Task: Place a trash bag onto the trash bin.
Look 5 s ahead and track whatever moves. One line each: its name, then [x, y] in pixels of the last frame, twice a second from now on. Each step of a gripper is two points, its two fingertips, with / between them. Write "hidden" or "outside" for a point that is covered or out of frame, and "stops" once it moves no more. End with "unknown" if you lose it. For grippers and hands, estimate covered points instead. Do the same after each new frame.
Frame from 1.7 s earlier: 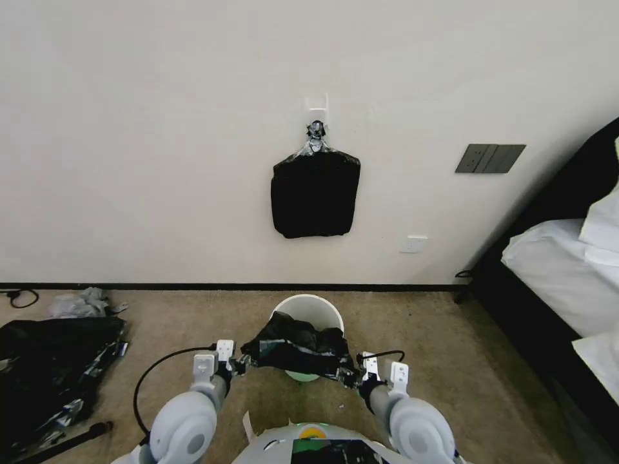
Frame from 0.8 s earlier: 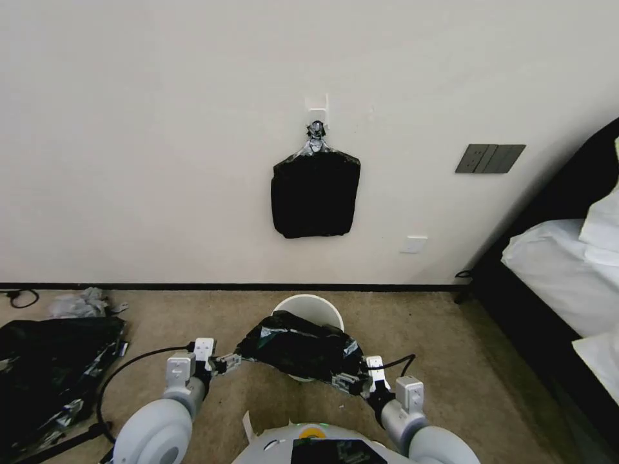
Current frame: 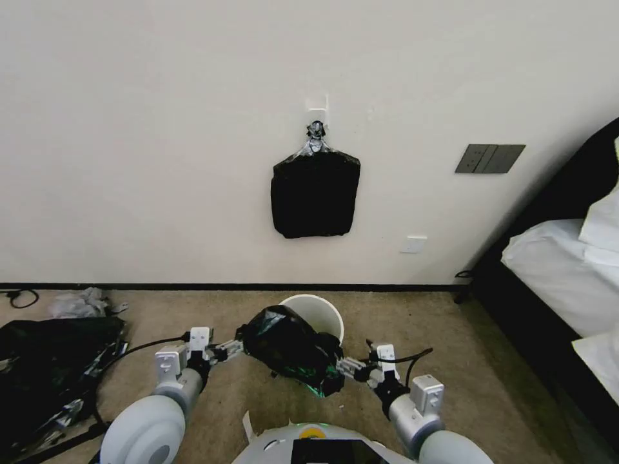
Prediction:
black trash bag: [291, 349] [293, 347] [294, 348] [295, 351] [295, 351] [295, 351] [295, 351] [294, 346] [294, 339] [298, 328] [303, 313]
white trash bin: [307, 337] [307, 337] [307, 337] [307, 337] [307, 337] [307, 337] [307, 337] [307, 333] [309, 327] [316, 322] [320, 317]
robot's left gripper: [207, 334]/[242, 332] [223, 325]/[255, 321] [221, 347]/[253, 345] [228, 310]/[260, 309] [207, 293]/[245, 295] [203, 309]/[243, 311] [204, 311]/[245, 313] [205, 313]/[244, 312] [196, 309]/[235, 306] stops
robot's right gripper: [366, 341]/[334, 344] [364, 314]/[331, 318] [359, 298]/[328, 301] [360, 290]/[331, 292] [344, 279]/[322, 288] [329, 286]/[313, 301] [322, 298]/[315, 306] [318, 301]/[317, 302] [327, 294]/[325, 295] [344, 298]/[343, 298] [355, 307]/[353, 306]

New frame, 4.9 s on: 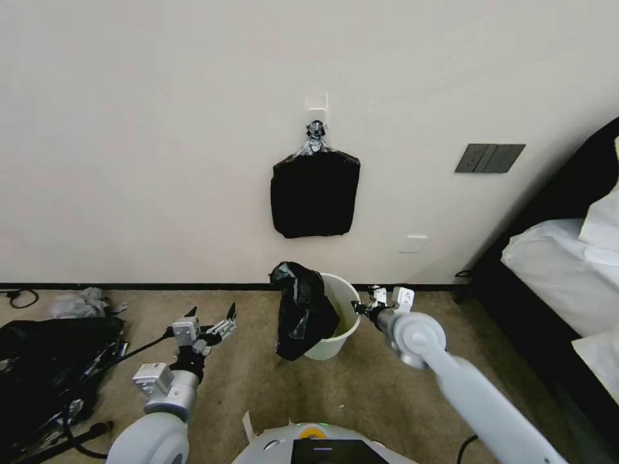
black trash bag: [303, 311] [302, 318] [301, 324] stops
white trash bin: [320, 316] [319, 322] [318, 328] stops
robot's left gripper: [197, 308]/[234, 303] [199, 311]/[236, 306] [201, 315]/[238, 310] [202, 316]/[239, 310] [203, 315]/[240, 311] [209, 312]/[246, 312] [213, 314]/[250, 314] [234, 313]/[267, 316] [261, 316]/[290, 317] [273, 317]/[300, 317] [280, 321]/[297, 320]
robot's right gripper: [355, 303]/[353, 302] [349, 317]/[347, 316] [348, 320]/[344, 319] [366, 295]/[345, 297] [319, 297]/[291, 308] [307, 300]/[283, 309] [312, 303]/[304, 305] [311, 305]/[311, 305] [315, 305]/[315, 305] stops

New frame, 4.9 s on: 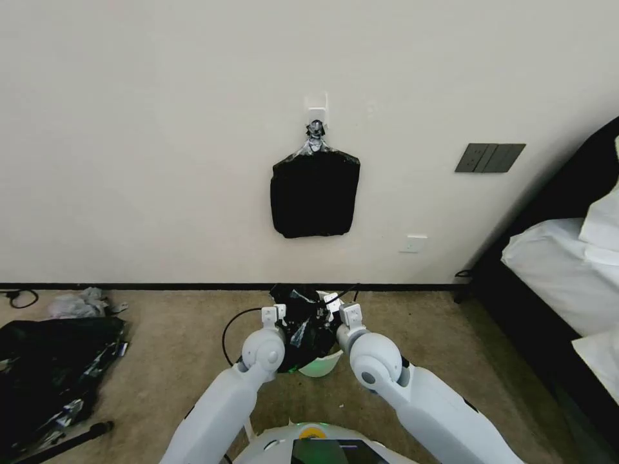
black trash bag: [304, 328] [301, 326] [299, 325] [300, 313] [305, 306] [308, 304] [308, 304] [304, 301] [300, 299] [300, 303] [301, 307]
white trash bin: [317, 333] [315, 332] [312, 331] [310, 327] [311, 327] [308, 325] [306, 322] [301, 318] [297, 315] [298, 318] [299, 323]
robot's left gripper: [279, 321]/[299, 319] [286, 321]/[291, 321] [285, 322]/[286, 322] [277, 310]/[278, 310] [276, 303]/[277, 303] [274, 295]/[275, 296] [271, 293]/[272, 293] [267, 296]/[268, 296] [263, 294]/[264, 294] [261, 292]/[262, 293] [266, 295]/[267, 295]
robot's right gripper: [317, 304]/[317, 304] [318, 304]/[318, 304] [320, 302]/[320, 302] [328, 281]/[328, 281] [344, 282]/[344, 282] [355, 300]/[355, 300] [349, 314]/[348, 314] [351, 301]/[342, 300] [371, 288]/[350, 284] [339, 289]/[314, 302] [332, 300]/[313, 311]

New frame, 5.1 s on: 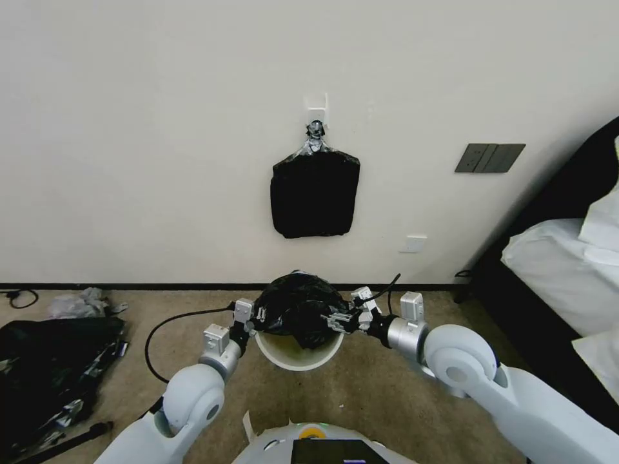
black trash bag: [302, 308] [299, 302] [296, 296] [294, 292] [294, 292] [299, 297] [300, 296] [297, 295] [290, 292] [291, 294] [296, 300]
white trash bin: [300, 324] [296, 316] [293, 309] [290, 298] [292, 292] [299, 294] [300, 295] [297, 295] [290, 291] [291, 293] [296, 300]
robot's left gripper: [267, 295]/[268, 295] [268, 296]/[269, 296] [260, 288]/[261, 288] [254, 279]/[255, 279] [260, 279]/[261, 279] [264, 282]/[265, 282] [267, 288]/[268, 288] [263, 292]/[264, 291] [257, 287]/[258, 287] [257, 281]/[258, 280] [262, 288]/[263, 288]
robot's right gripper: [332, 301]/[315, 310] [326, 311]/[324, 312] [324, 308]/[324, 308] [316, 323]/[316, 323] [306, 338]/[306, 338] [298, 345]/[298, 345] [307, 340]/[307, 340] [313, 336]/[308, 343] [316, 339]/[298, 363] [328, 322]/[303, 345] [326, 308]/[317, 313]

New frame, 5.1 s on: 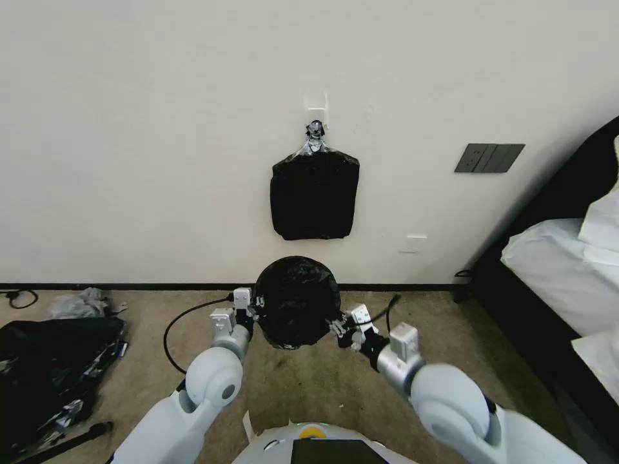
black trash bag: [297, 302] [299, 304] [300, 304] [302, 306] [305, 307] stops
white trash bin: [297, 302] [299, 304] [300, 304] [302, 306] [305, 307] stops
robot's right gripper: [327, 309]/[320, 312] [313, 306]/[313, 306] [300, 306]/[300, 306] [300, 304]/[300, 305] [296, 305]/[296, 305] [292, 303]/[292, 303] [291, 303]/[291, 303] [289, 303]/[289, 303] [290, 302]/[290, 302] [291, 300]/[289, 301] [302, 296]/[286, 305]

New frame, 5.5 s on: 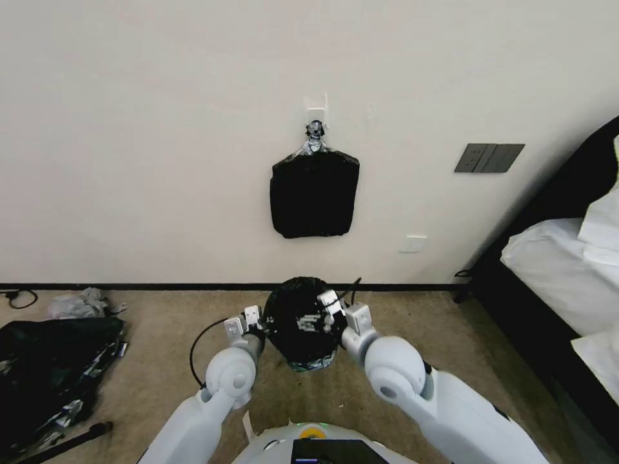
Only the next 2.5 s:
black trash bag: [305, 323] [304, 333] [305, 337] stops
white trash bin: [304, 323] [303, 333] [305, 337] stops
robot's left gripper: [271, 312]/[272, 311] [273, 327]/[273, 327] [272, 330]/[275, 329] [260, 327]/[278, 323] [219, 287]/[252, 288] [210, 299]/[247, 301]
robot's right gripper: [321, 293]/[293, 308] [330, 297]/[300, 310] [330, 299]/[301, 311] [335, 294]/[306, 305] [386, 282]/[354, 283] [405, 297]/[366, 300]

